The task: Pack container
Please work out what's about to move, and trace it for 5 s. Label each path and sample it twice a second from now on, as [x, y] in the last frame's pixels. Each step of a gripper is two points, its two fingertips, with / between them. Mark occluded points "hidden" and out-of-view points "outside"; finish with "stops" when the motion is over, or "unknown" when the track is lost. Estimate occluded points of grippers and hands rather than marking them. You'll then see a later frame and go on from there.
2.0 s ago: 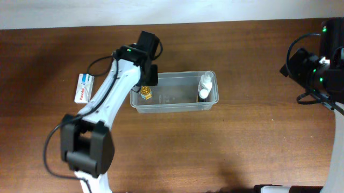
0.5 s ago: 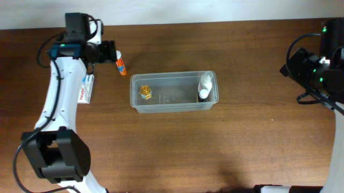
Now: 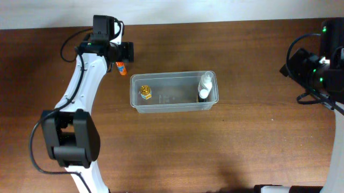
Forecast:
orange tube with white cap: [121, 63] [121, 63] [121, 64] [120, 64] [122, 64] [143, 85] [145, 90] [144, 95] stops
robot's left gripper: [113, 51]/[132, 52] [114, 53]/[128, 54] [119, 57]/[124, 57] [116, 60]/[122, 61] [117, 55]/[124, 56] [141, 75]/[148, 77] [144, 83]/[150, 85] [144, 90]/[150, 91] [140, 90]/[146, 91] [137, 91]/[148, 93] [136, 91]/[150, 93]

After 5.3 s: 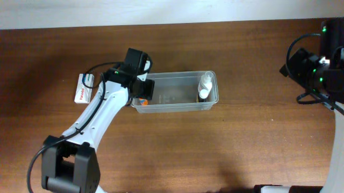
white Panadol box: [84, 88] hidden [84, 88] [84, 88] [84, 88] [84, 88] [109, 77] [139, 63] [173, 71] [173, 83] [174, 91]
robot's left gripper: [135, 89]/[150, 91] [117, 74]/[141, 77] [66, 82]/[94, 76] [77, 87]/[101, 85] [70, 88]/[94, 84] [81, 90]/[90, 89] [87, 85]/[96, 84] [118, 44]/[128, 48] [170, 63]/[176, 74] [170, 75]/[175, 87] [172, 84]/[176, 95]

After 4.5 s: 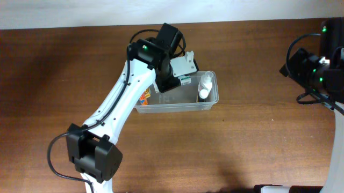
white Panadol box: [173, 83] [174, 91] [179, 97] stops
robot's left gripper: [170, 75]/[175, 87] [172, 84]/[176, 95] [173, 84]/[176, 97] [174, 82]/[176, 95] [164, 60]/[179, 84] [123, 78]/[151, 105] [102, 123]/[130, 153] [88, 122]/[122, 140] [97, 119]/[129, 132] [106, 116]/[136, 130] [105, 116]/[135, 127]

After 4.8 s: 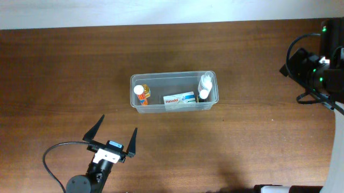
robot's right gripper: [291, 68]/[322, 90] [291, 68]/[321, 90] [291, 68]/[321, 90] [291, 68]/[322, 90] [297, 86]/[329, 110] [280, 95]/[303, 113] [255, 108]/[275, 115] [252, 113]/[276, 118] [248, 115]/[271, 119] stops

